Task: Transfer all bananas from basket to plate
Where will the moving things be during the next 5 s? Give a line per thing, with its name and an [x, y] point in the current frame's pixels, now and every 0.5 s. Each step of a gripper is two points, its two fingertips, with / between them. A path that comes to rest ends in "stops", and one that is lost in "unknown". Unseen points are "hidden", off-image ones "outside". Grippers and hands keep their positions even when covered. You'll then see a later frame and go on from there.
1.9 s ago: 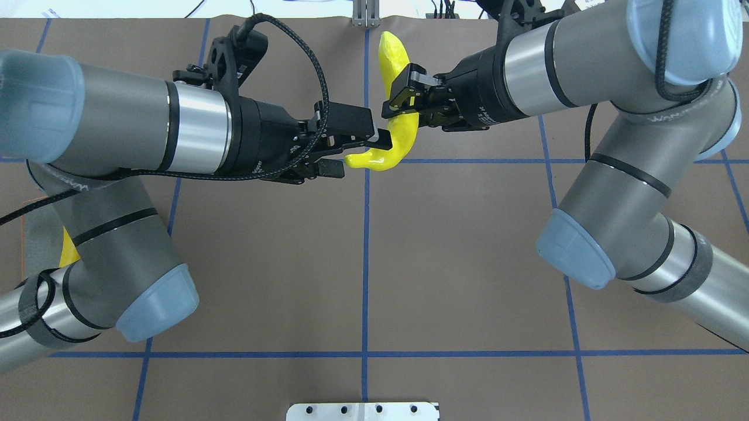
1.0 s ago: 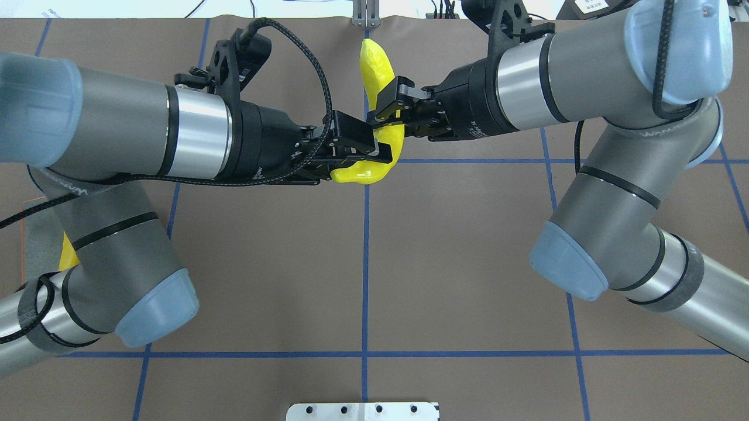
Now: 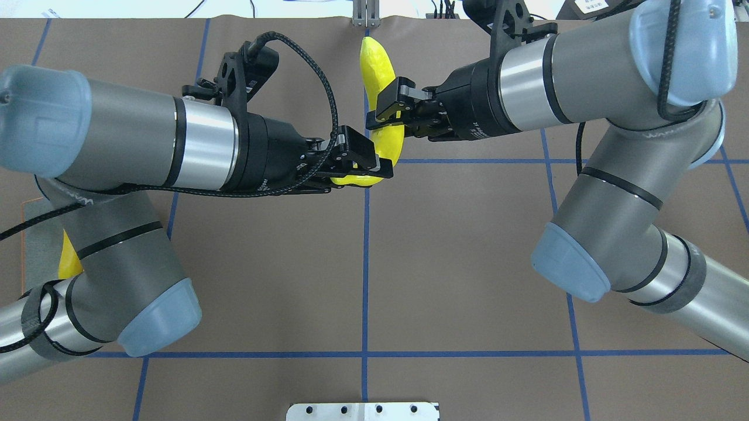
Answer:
short yellow banana: [380, 116] [372, 121] [324, 137] [212, 175] [136, 203] [108, 219] stops
robot's left gripper: [370, 178]/[388, 169] [363, 180]/[381, 172] [283, 205]/[298, 197] [177, 233]/[192, 224] [115, 249]/[130, 240] [97, 251]/[116, 242] [53, 224]/[94, 206] [39, 202]/[77, 182] stops
robot's right gripper: [366, 124]/[387, 132] [362, 106]/[411, 126] [436, 98]/[479, 116] [544, 108]/[585, 114] [671, 117]/[711, 112] outside outside outside outside outside outside

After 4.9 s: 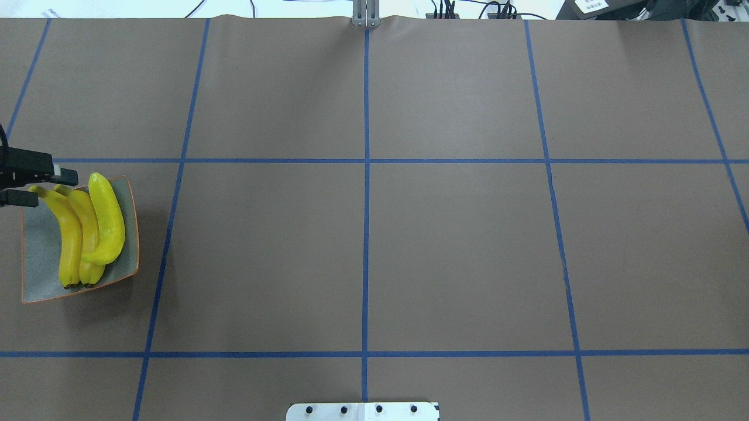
robot's left gripper: [39, 199]/[76, 180] [41, 199]/[78, 181] [45, 197]/[82, 179] [49, 195]/[86, 177] stops

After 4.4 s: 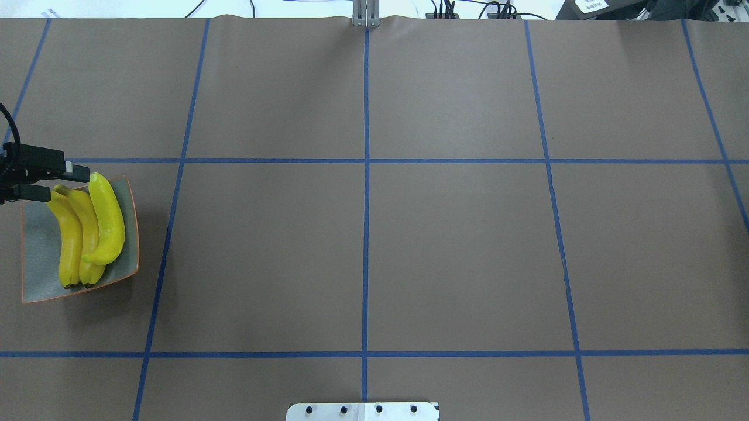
long yellow banana: hidden hidden hidden [577, 83] [432, 109] [352, 150] [309, 176] [302, 178] [296, 179] [289, 180] [242, 189]
robot's left gripper: [52, 194]/[88, 176] [54, 194]/[90, 176] [58, 190]/[93, 173] [72, 178]/[106, 162] [113, 162]/[146, 144] [178, 145]/[210, 128] [232, 165]/[267, 152] [266, 190]/[303, 181] [286, 190]/[303, 187] [285, 190]/[301, 187] [235, 205]/[250, 204]
robot's right gripper: outside outside [733, 25]/outside [575, 28]/[592, 36] [445, 53]/[461, 66] [365, 92]/[382, 106] [318, 112]/[337, 128] [308, 112]/[328, 128] [306, 112]/[327, 129] [300, 98]/[341, 128] [371, 83]/[419, 115]

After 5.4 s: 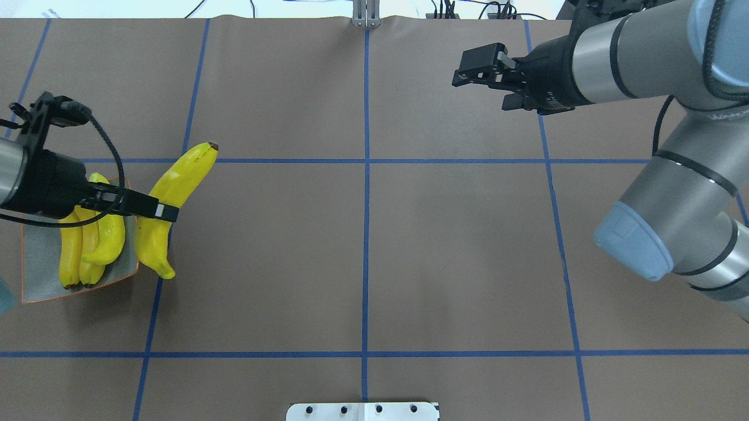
long yellow banana: [170, 206] [92, 229] [74, 235] [67, 237] stops
robot's left gripper: [162, 213]/[175, 216] [83, 231]/[95, 239] [62, 234]/[73, 245] [59, 233]/[68, 245] [54, 219]/[75, 246] [14, 177]/[40, 204] outside outside outside outside outside
robot's right gripper: [458, 82]/[503, 103] [563, 80]/[607, 88] [678, 79]/[719, 74] [711, 82]/outside [718, 83]/outside [728, 82]/outside outside outside outside outside outside

